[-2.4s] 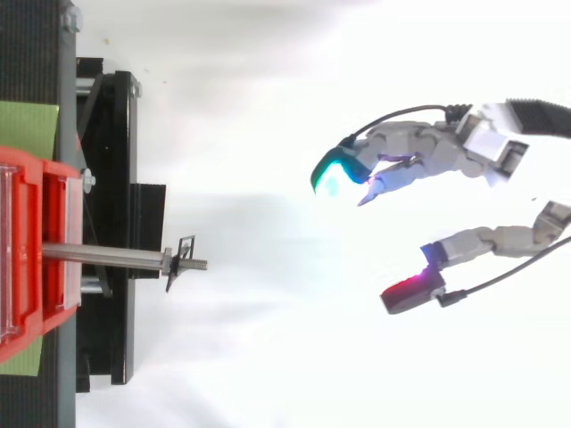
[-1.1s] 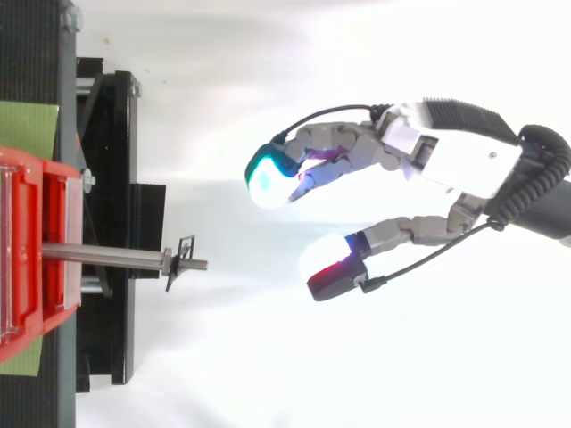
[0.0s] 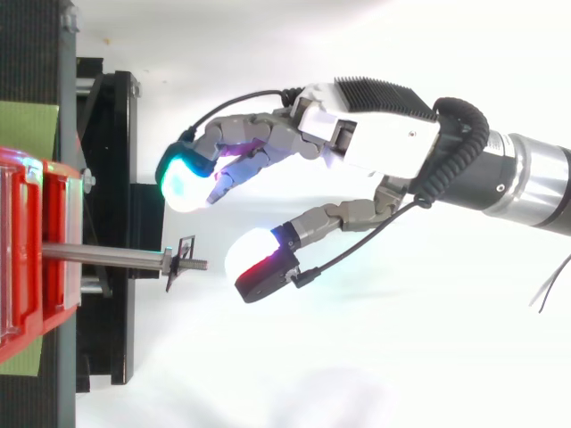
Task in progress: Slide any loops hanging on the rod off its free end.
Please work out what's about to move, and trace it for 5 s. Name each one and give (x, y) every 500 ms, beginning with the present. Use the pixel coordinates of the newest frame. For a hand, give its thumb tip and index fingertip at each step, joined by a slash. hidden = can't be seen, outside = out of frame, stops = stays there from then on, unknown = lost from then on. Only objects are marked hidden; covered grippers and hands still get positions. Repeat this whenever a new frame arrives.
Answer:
black rectangular loop: (181, 262) (181, 262) (181, 262) (182, 262) (184, 262) (186, 262) (189, 263) (193, 265) (196, 280) (214, 304) (240, 306)
black rectangular loop: (179, 265) (179, 265) (179, 265) (180, 265) (181, 267) (182, 269) (185, 270) (188, 272) (193, 286) (210, 309) (237, 311)
black rectangular loop: (180, 263) (180, 263) (180, 263) (181, 263) (183, 263) (185, 264) (188, 265) (192, 266) (196, 282) (213, 305) (240, 307)
robot hand with glowing fingertips: (230, 273)/(180, 203) (224, 291)/(174, 222) (217, 307)/(168, 236) (211, 315)/(166, 247) (206, 313)/(167, 253) (200, 311)/(168, 260) (197, 307)/(170, 268) (197, 301)/(173, 277) (201, 314)/(175, 295) (219, 327)/(195, 306) (245, 327)/(223, 306)

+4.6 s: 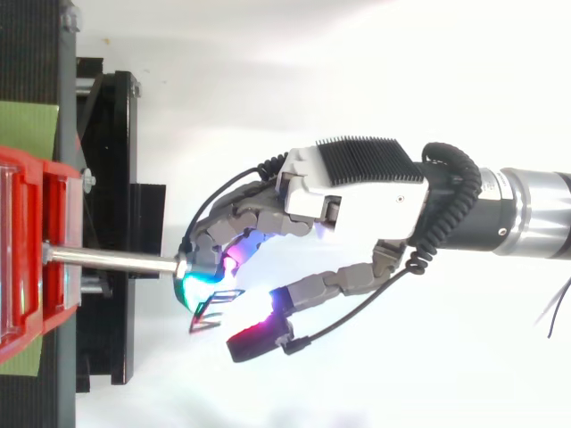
black rectangular loop: (218, 309) (246, 305) (274, 295) (298, 284) (311, 291) (313, 296) (315, 297) (317, 296) (317, 296) (320, 295) (316, 290)
black rectangular loop: (214, 314) (243, 311) (270, 300) (294, 290) (305, 296) (307, 301) (309, 302) (310, 301) (310, 301) (313, 299) (308, 294)
black rectangular loop: (217, 310) (245, 306) (273, 295) (297, 285) (310, 292) (312, 297) (314, 298) (316, 297) (316, 297) (319, 296) (315, 293)
metal rod with threaded tip: (130, 262) (129, 247) (128, 241) (128, 245) (128, 248) (127, 252) stops
robot hand with glowing fingertips: (223, 330)/(200, 308) (250, 326)/(229, 306) (279, 318)/(259, 298) (306, 317)/(287, 295) (320, 329)/(301, 308) (324, 335)/(303, 313) (327, 341)/(304, 316) (321, 332)/(306, 316) (324, 335)/(306, 316) (328, 340)/(309, 316) (325, 333)/(310, 316)

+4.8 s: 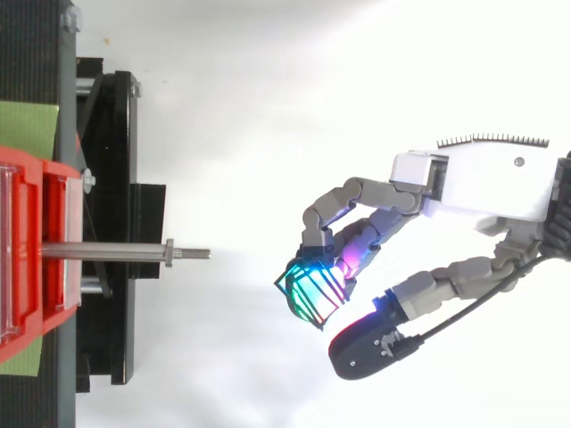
black rectangular loop: (317, 291) (316, 290) (319, 287) (323, 280) (328, 272) (331, 262) (329, 259) (330, 257) (328, 251) (326, 249) (327, 263)
black rectangular loop: (316, 293) (315, 292) (319, 290) (322, 287) (326, 285) (330, 286) (333, 288) stops
robot hand with glowing fingertips: (326, 335)/(310, 316) (323, 331)/(310, 316) (329, 333)/(311, 313) (328, 326)/(315, 310) (327, 319)/(319, 307) (329, 314)/(322, 304) (333, 318)/(323, 305) (329, 303)/(326, 306) (322, 282)/(327, 305) (334, 312)/(328, 303) (331, 303)/(330, 306)

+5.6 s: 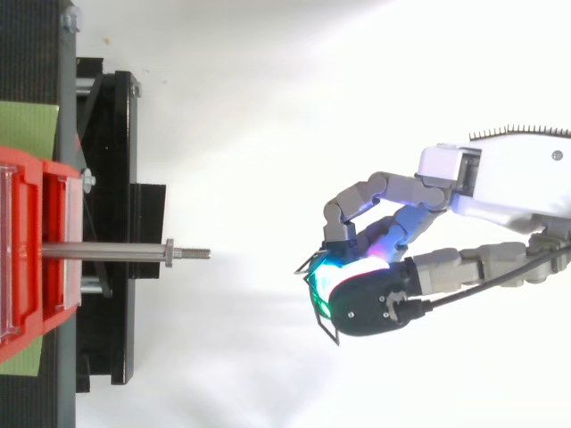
black rectangular loop: (328, 279) (333, 281) (351, 283) (378, 282) (384, 277) (382, 274) (377, 272) (356, 261) (317, 257) stops
black rectangular loop: (324, 305) (325, 307) (313, 272) (294, 218) stops
black rectangular loop: (333, 293) (337, 294) (344, 293) (327, 282) (287, 276) (282, 286) stops
robot hand with glowing fingertips: (327, 292)/(333, 310) (344, 322)/(336, 311) (364, 325)/(351, 308) (384, 303)/(375, 300) (390, 301)/(381, 294) (388, 300)/(380, 292) (382, 298)/(373, 289) (366, 284)/(350, 283) (333, 279)/(310, 280) (335, 288)/(309, 281) (335, 295)/(311, 284)

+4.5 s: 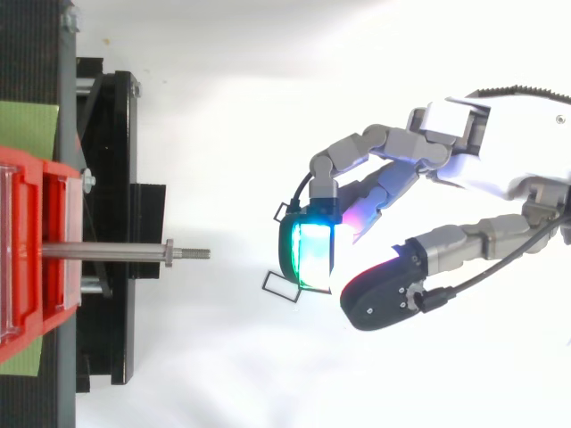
black rectangular loop: (315, 257) (318, 260) (320, 264) (323, 267) (327, 255) (330, 250) stops
robot hand with glowing fingertips: (335, 288)/(309, 281) (335, 295)/(311, 284) (335, 302)/(313, 286) (335, 309)/(315, 289) (335, 293)/(323, 276) (336, 286)/(328, 271) stops

